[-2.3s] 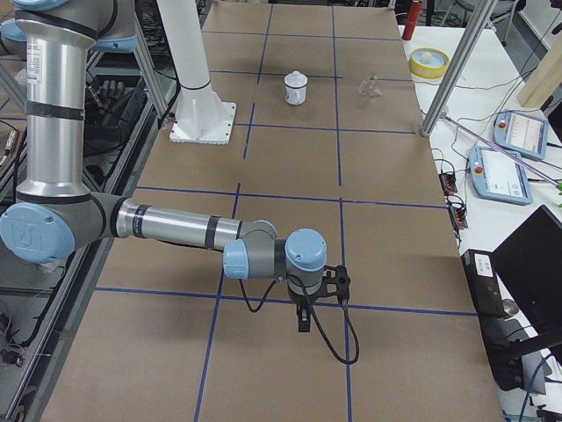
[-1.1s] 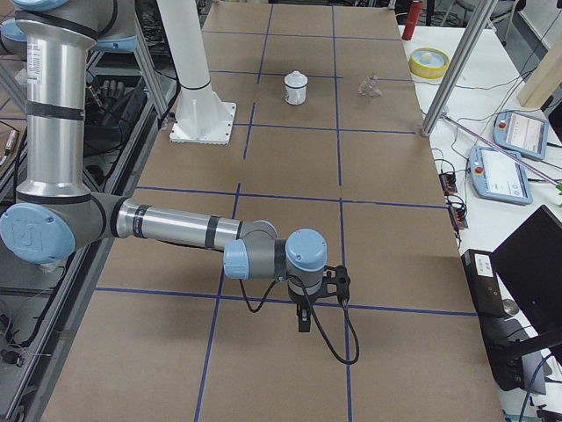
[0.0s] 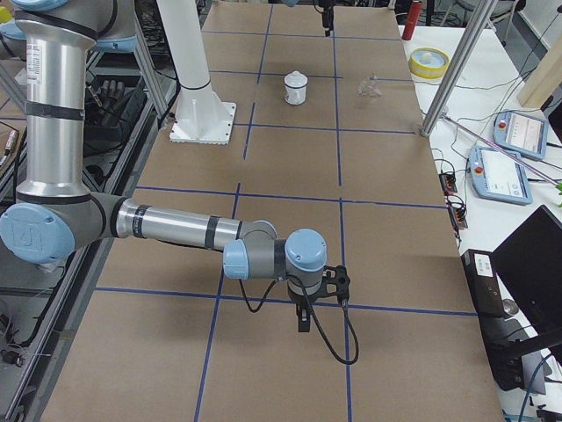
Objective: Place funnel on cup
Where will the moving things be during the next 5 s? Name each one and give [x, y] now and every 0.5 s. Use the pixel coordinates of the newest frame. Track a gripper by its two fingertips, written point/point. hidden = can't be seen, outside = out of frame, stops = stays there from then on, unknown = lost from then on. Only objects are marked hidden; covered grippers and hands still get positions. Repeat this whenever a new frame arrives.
white cup lid: [296, 78] [296, 78] [296, 78] [296, 78] [296, 78] [296, 77] [295, 75] [294, 70] [292, 66] [290, 72] [287, 77]
robot's left gripper: [324, 43]/[322, 48] [300, 66]/[300, 74] [298, 72]/[298, 81] [298, 74]/[299, 83] [298, 75]/[299, 83] [297, 77]/[298, 81] [299, 64]/[299, 68] [297, 54]/[295, 57] [292, 69]/[291, 72] [290, 76]/[288, 79] [297, 68]/[295, 74]

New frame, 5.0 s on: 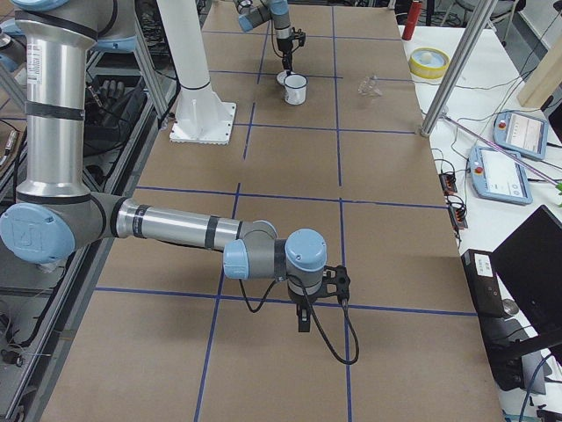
clear funnel: [370, 86] [370, 86] [370, 86] [370, 86] [370, 86] [370, 86] [370, 85] [369, 79] [367, 67] [342, 62] [311, 59]
robot's left gripper: [295, 70]/[293, 75] [316, 57]/[321, 59] [339, 77]/[351, 74] [353, 85]/[366, 80] [363, 88]/[377, 81] [371, 84]/[381, 79] [375, 83]/[379, 81] [381, 75]/[382, 75] [375, 61]/[376, 60] [342, 49]/[343, 49] [310, 61]/[311, 61]

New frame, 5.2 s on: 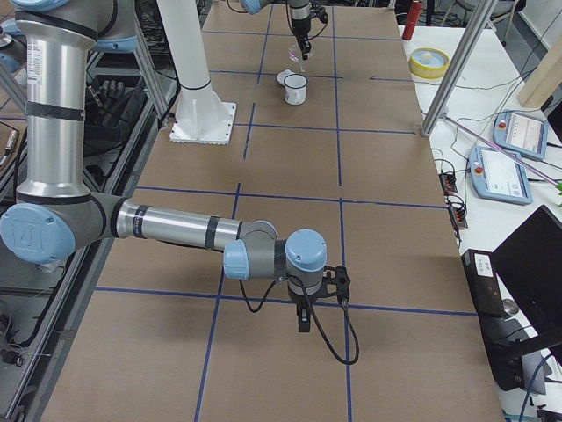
clear funnel: [296, 57] [294, 68] [295, 75] stops
robot's left gripper: [304, 64]/[304, 64] [299, 77]/[300, 77] [300, 85]/[300, 85] [300, 87]/[300, 87] [300, 88]/[300, 89] [298, 90]/[298, 90] [296, 85]/[296, 93] [314, 57]/[311, 68] [334, 12]/[326, 22] outside/[312, 4] outside/[309, 1]

